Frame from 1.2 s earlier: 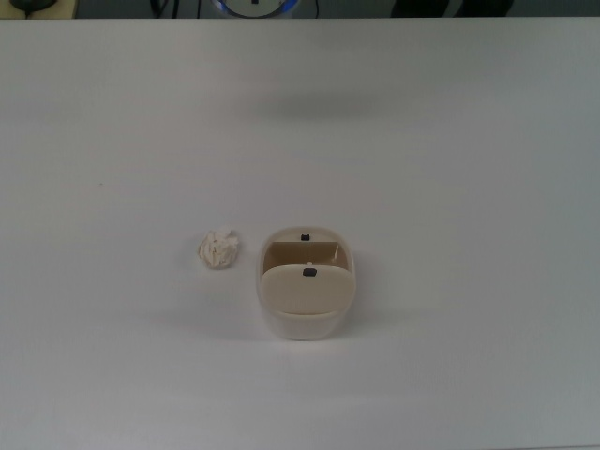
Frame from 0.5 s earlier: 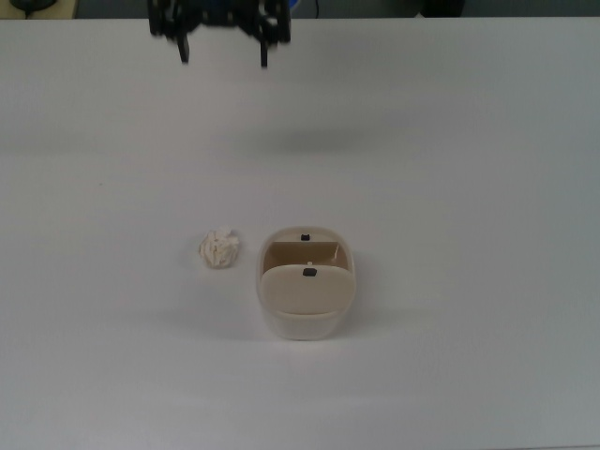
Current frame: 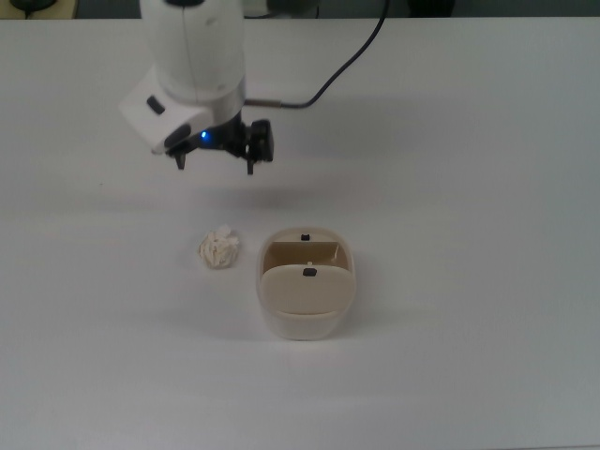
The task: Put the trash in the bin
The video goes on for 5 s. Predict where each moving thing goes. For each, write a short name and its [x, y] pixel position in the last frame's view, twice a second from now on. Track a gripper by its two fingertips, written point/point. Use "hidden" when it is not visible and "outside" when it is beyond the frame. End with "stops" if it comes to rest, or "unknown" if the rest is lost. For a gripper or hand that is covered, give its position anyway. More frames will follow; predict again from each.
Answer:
crumpled white paper ball: [218, 249] [218, 249] [218, 249] [217, 251] [210, 237] [245, 222] hidden hidden hidden hidden hidden
gripper: [186, 163]/[249, 169] [181, 215]/[238, 220] [185, 236]/[241, 241] [198, 248]/[236, 251] [193, 245]/[224, 249] [219, 214]/[257, 215] [268, 228]/[308, 227] [256, 229]/[323, 227] [237, 177]/[305, 177] [213, 72]/[283, 70] [206, 25]/[277, 20]

